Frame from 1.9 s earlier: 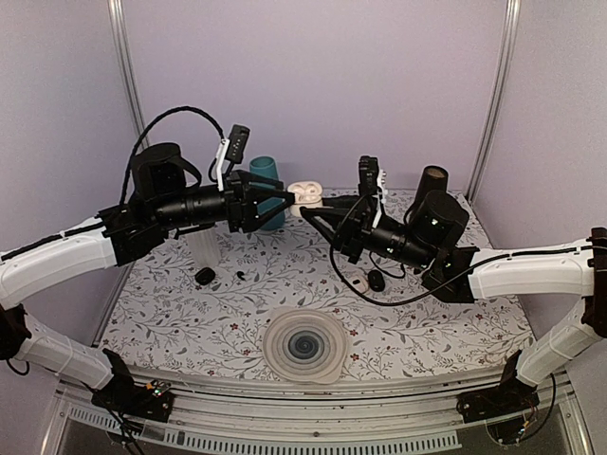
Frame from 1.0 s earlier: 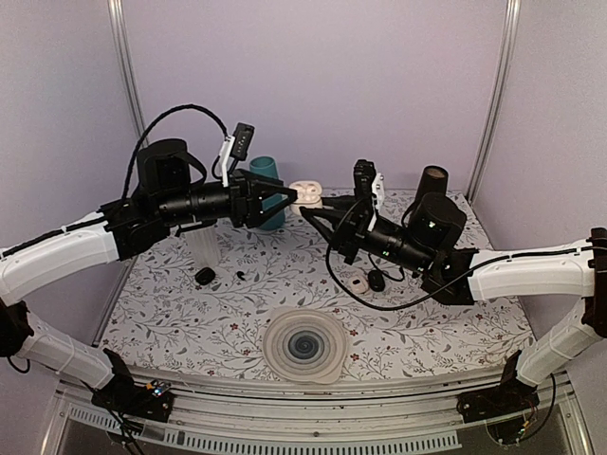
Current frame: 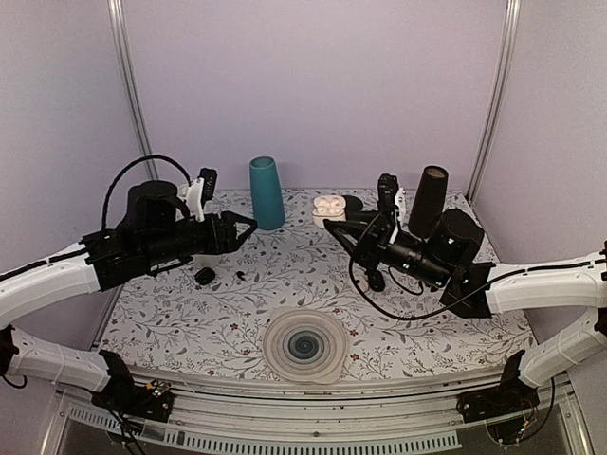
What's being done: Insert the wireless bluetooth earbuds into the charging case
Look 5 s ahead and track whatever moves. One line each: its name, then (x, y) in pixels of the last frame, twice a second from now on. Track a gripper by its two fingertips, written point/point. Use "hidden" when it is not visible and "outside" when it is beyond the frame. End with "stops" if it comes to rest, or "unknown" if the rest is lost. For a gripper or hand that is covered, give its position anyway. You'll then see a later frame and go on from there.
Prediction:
white charging case: (329, 210) (337, 222) (354, 221) (362, 222) (368, 228) (369, 228) (369, 229) (363, 231) (348, 233) (335, 232) (324, 222)
white earbud: (227, 301) (227, 301) hidden hidden hidden hidden hidden hidden hidden hidden (276, 196)
robot's left gripper: (236, 226)/(255, 225) (216, 287)/(231, 278) (224, 301)/(240, 290) (220, 312)/(236, 302) (226, 313)/(240, 302) (225, 314)/(236, 306) (227, 313)/(235, 307) (233, 304)/(237, 302) (243, 270)/(247, 268) (253, 218)/(258, 217) (273, 181)/(276, 181)
robot's right gripper: (329, 222)/(333, 216) (337, 233)/(342, 227) (355, 233)/(358, 227) (362, 236)/(365, 229) (368, 241)/(371, 234) (369, 240)/(373, 233) (369, 240)/(372, 233) (363, 247)/(367, 241) (346, 252)/(350, 247) (335, 240)/(340, 235) (322, 229)/(327, 225)

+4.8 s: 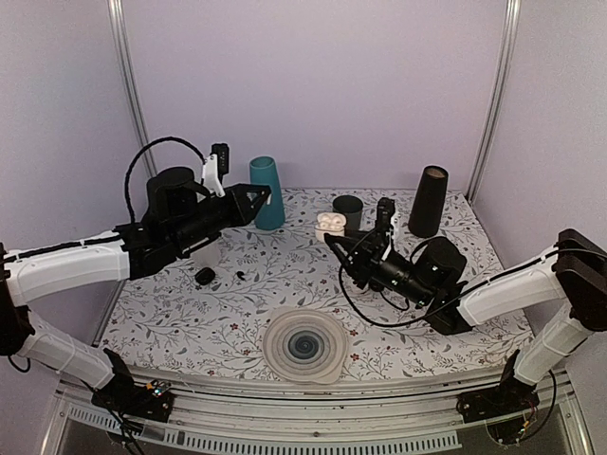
white charging case: (330, 227) (315, 214) (301, 202) (300, 200) stops
white earbud: (268, 198) (287, 194) (306, 190) (307, 189) (307, 187) hidden hidden hidden hidden hidden hidden
robot's left gripper: (264, 191)/(267, 190) (289, 178)/(291, 180) (303, 181)/(306, 184) (301, 181)/(305, 183) (301, 180)/(306, 183) (304, 182)/(309, 185) (303, 181)/(309, 186) (300, 180)/(310, 186) (297, 177)/(307, 183) stops
robot's right gripper: (329, 236)/(334, 232) (312, 218)/(316, 214) (296, 213)/(301, 209) (294, 211)/(300, 207) stops

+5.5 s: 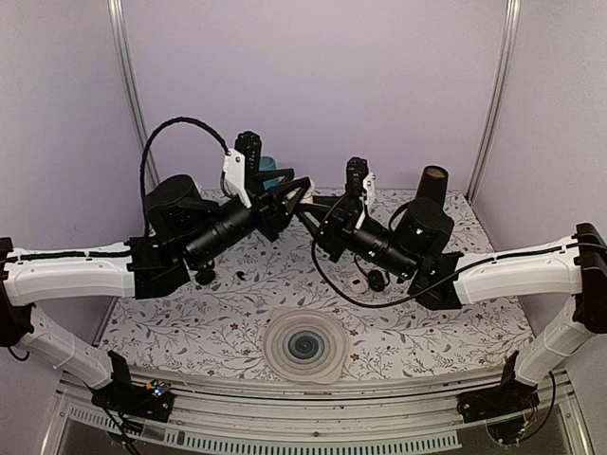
white charging case: (301, 194) (303, 194) (330, 196) (346, 216) (350, 229) (352, 232) (353, 234) stops
white earbud: hidden (307, 191) (335, 192) (352, 211) (355, 224) (358, 228) (358, 229) stops
robot's left gripper: (293, 173)/(307, 181) (301, 172)/(304, 174) (263, 171)/(274, 174) (235, 295)/(246, 293) (215, 355)/(230, 358) (223, 356)/(234, 358) (223, 356)/(233, 357) (246, 332)/(254, 332) (238, 330)/(250, 329) (236, 350)/(249, 349) (240, 345)/(251, 344)
robot's right gripper: (294, 207)/(299, 202) (296, 208)/(301, 202) (336, 197)/(341, 194) (342, 227)/(348, 224) (348, 238)/(354, 236) (350, 239)/(356, 237) (351, 241)/(356, 239) stops

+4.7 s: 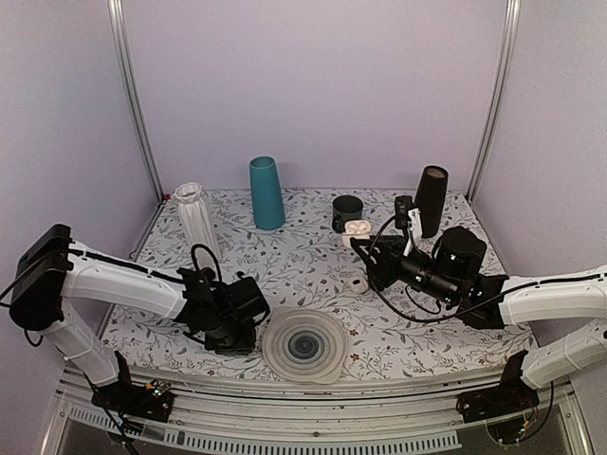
white charging case: (357, 234) (358, 235) (358, 235) (356, 236) (353, 241) (344, 245) (335, 255) (325, 262) (317, 258) stops
white earbud: (362, 229) (363, 230) (363, 230) (361, 231) (358, 236) (350, 241) (340, 249) (328, 256) (322, 253) hidden hidden
robot's left gripper: (237, 348)/(250, 347) (239, 345)/(249, 344) (239, 342)/(249, 343) (239, 338)/(247, 339) (237, 328)/(242, 329) (252, 290)/(257, 292) (282, 275)/(288, 280) (298, 248)/(303, 255) (304, 239)/(308, 247) stops
robot's right gripper: (354, 242)/(360, 240) (355, 243)/(361, 241) (355, 243)/(360, 241) (354, 244)/(359, 242) (351, 249)/(356, 246) (343, 253)/(348, 251) (335, 263)/(338, 261) (325, 269)/(327, 266) (317, 265)/(320, 262) stops

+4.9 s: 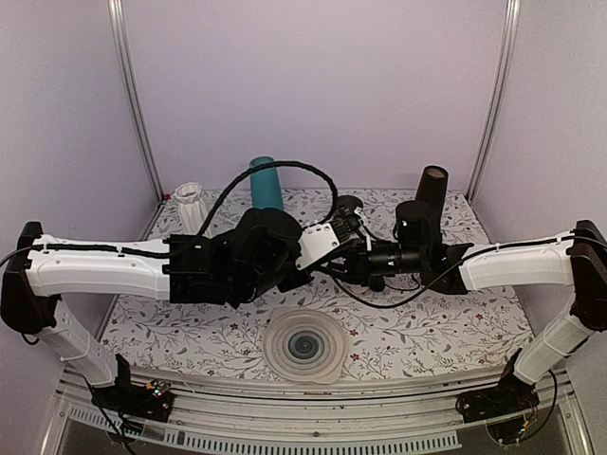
robot's left gripper: (308, 239)/(312, 247) (307, 238)/(311, 246) (308, 240)/(312, 247) (311, 240)/(314, 247) (312, 238)/(317, 248) (313, 236)/(318, 249) (317, 237)/(321, 247) (322, 230)/(326, 240) (324, 225)/(330, 236) (325, 222)/(331, 235) (324, 218)/(331, 231)
robot's right gripper: (315, 264)/(318, 261) (316, 261)/(319, 258) (316, 261)/(319, 257) (316, 260)/(318, 257) (316, 258)/(318, 255) (316, 259)/(318, 255) (320, 257)/(322, 253) (323, 251)/(324, 247) (326, 246)/(327, 242) (328, 244)/(330, 239) (330, 237)/(332, 233)

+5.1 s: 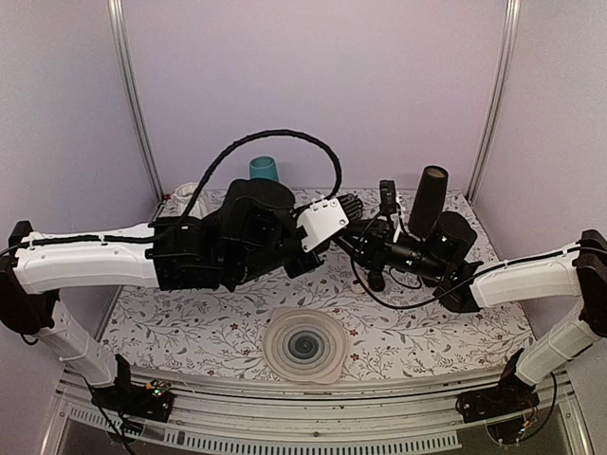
white charging case: hidden (339, 207) (336, 206) (338, 201) (335, 203) (333, 203) (331, 205) (328, 205) (335, 189) (339, 183) (336, 181)
white earbud: hidden (345, 201) (342, 201) (344, 196) (342, 198) (341, 199) (338, 201) (335, 202) (339, 187) (341, 182) (338, 179)
white earbud: hidden (332, 200) (329, 199) hidden hidden hidden hidden (322, 200) (328, 185) (333, 181) (329, 178)
robot's left gripper: (325, 220)/(331, 233) (310, 199)/(320, 212) (312, 169)/(326, 178) (324, 184)/(337, 192) (321, 183)/(335, 192) (324, 184)/(337, 194) (322, 189)/(336, 200) (294, 170)/(307, 175) (300, 175)/(312, 178) (311, 188)/(324, 187) (316, 196)/(330, 192)
robot's right gripper: (331, 233)/(333, 228) (339, 217)/(342, 212) (334, 218)/(338, 212) (335, 212)/(339, 206) (333, 214)/(337, 208) (331, 213)/(335, 207) (329, 216)/(334, 210) (325, 221)/(330, 215) (332, 202)/(338, 197) (334, 196)/(342, 191) (329, 192)/(338, 187)

